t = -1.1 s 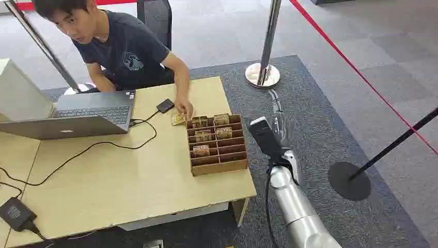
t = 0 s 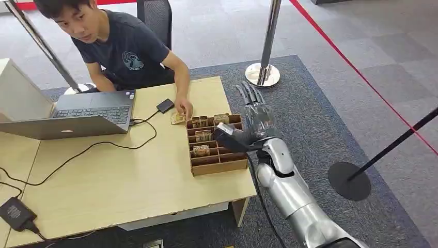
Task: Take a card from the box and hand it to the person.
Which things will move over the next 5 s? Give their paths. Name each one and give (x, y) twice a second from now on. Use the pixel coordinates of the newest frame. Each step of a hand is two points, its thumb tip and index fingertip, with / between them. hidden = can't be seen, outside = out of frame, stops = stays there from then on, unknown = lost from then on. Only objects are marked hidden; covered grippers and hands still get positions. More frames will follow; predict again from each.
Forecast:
right robot hand: (231, 127)/(237, 86) (224, 130)/(225, 91) (218, 132)/(217, 97) (220, 129)/(217, 109) (222, 129)/(218, 119) (221, 131)/(219, 119) (221, 132)/(218, 118) (222, 133)/(217, 117) (223, 136)/(219, 117) (225, 136)/(222, 119) (227, 136)/(224, 121)

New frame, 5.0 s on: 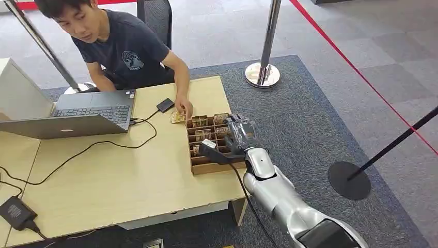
right robot hand: (227, 136)/(224, 121) (227, 135)/(225, 121) (227, 135)/(225, 121) (228, 134)/(226, 123) (227, 134)/(226, 125) (225, 135)/(224, 128) (226, 135)/(225, 129) (226, 135)/(226, 128) (226, 136)/(225, 130) (228, 136)/(227, 129) (232, 132)/(231, 125)

